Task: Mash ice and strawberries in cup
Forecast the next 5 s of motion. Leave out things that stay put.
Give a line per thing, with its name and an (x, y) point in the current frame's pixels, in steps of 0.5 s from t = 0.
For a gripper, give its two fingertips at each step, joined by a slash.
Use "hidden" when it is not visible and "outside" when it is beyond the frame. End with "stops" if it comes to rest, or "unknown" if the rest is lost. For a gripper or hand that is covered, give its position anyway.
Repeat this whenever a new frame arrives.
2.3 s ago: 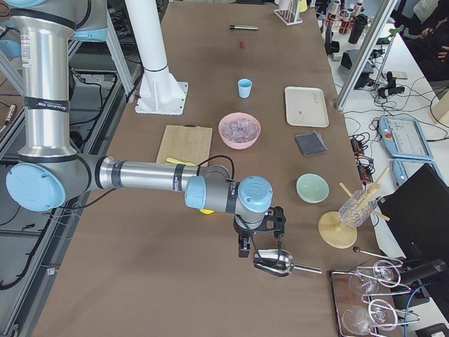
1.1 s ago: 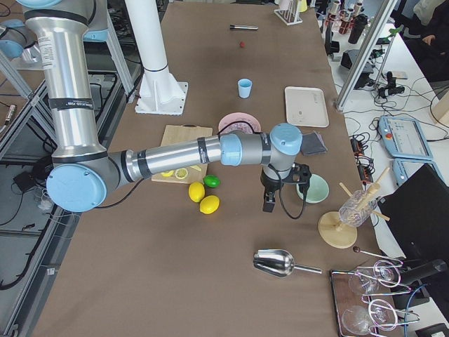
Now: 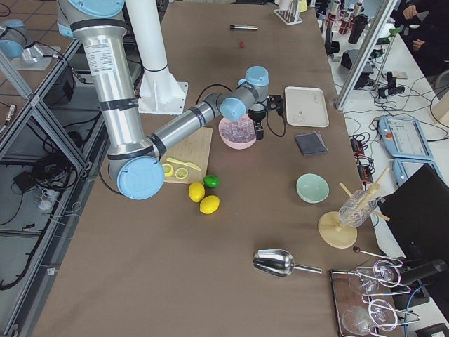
clear ice cube: (234, 131) (234, 131) (234, 131) (234, 131) (234, 131) (234, 131) (235, 131) (235, 131) (240, 120) (244, 109) (247, 99)
robot's right gripper: (254, 120)/(258, 135) (248, 110)/(253, 123) (240, 116)/(244, 129) (237, 122)/(239, 128) (233, 125)/(235, 131) (231, 126)/(232, 131) (232, 127)/(233, 132) (233, 128)/(234, 132) (237, 124)/(237, 128) (242, 112)/(243, 116) (247, 92)/(248, 95)

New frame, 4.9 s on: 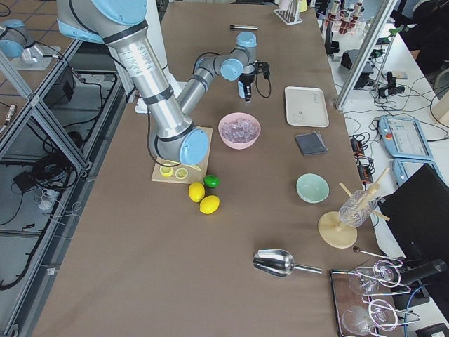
clear ice cube: (248, 101) (246, 94) (245, 86) (243, 81) hidden hidden hidden hidden hidden hidden hidden
robot's right gripper: (246, 98)/(247, 101) (246, 78)/(246, 82) (243, 75)/(243, 78) (243, 79)/(243, 82) (243, 77)/(243, 83) (243, 81)/(244, 92) (244, 99)/(245, 110) (241, 112)/(241, 123) (239, 117)/(238, 126) (238, 118)/(237, 127) (232, 120)/(231, 129)

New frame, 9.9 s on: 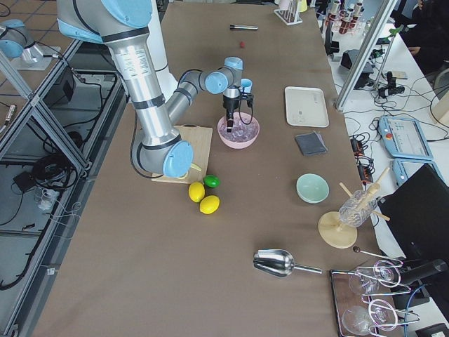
clear ice cube: (229, 132) (229, 132) (229, 132) (229, 132) (228, 132) (231, 127) (237, 113) (243, 100) (247, 86) (249, 78) (248, 80)
robot's right gripper: (228, 128)/(229, 132) (230, 128)/(231, 132) (229, 128)/(230, 132) (228, 130)/(229, 133) (228, 130)/(228, 134) (228, 131)/(228, 133) (234, 122)/(235, 125) (243, 98)/(243, 101) (251, 82)/(251, 86) (251, 74)/(250, 77) (249, 77)/(248, 80)

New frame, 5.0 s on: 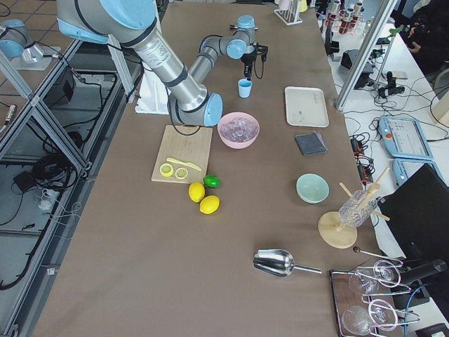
robot's right gripper: (249, 77)/(248, 80) (251, 76)/(249, 84) (243, 95)/(242, 106) (237, 114)/(237, 126) (231, 118)/(230, 130) (226, 119)/(225, 129) (225, 121)/(223, 130) (224, 122)/(223, 131) (225, 125)/(225, 129) (226, 122)/(226, 125) (229, 121)/(228, 127)

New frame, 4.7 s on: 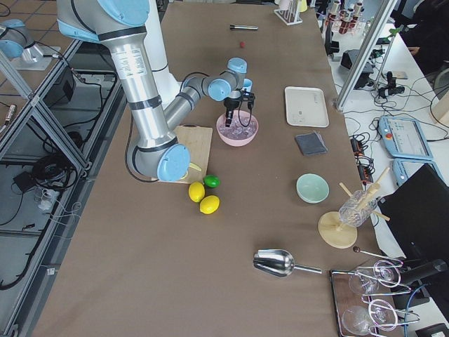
clear ice cube: (224, 129) (224, 129) (224, 129) (224, 129) (224, 129) (224, 130) (224, 130) (223, 131) (226, 127) (228, 123) (233, 114)
robot's right gripper: (227, 122)/(227, 126) (229, 121)/(228, 127) (228, 122)/(227, 128) (226, 124)/(226, 130) (225, 125)/(224, 129) (224, 125)/(223, 130) (223, 125)/(223, 130) (223, 126)/(222, 131) (222, 127)/(222, 131) (226, 125)/(226, 129) (233, 112)/(232, 116)

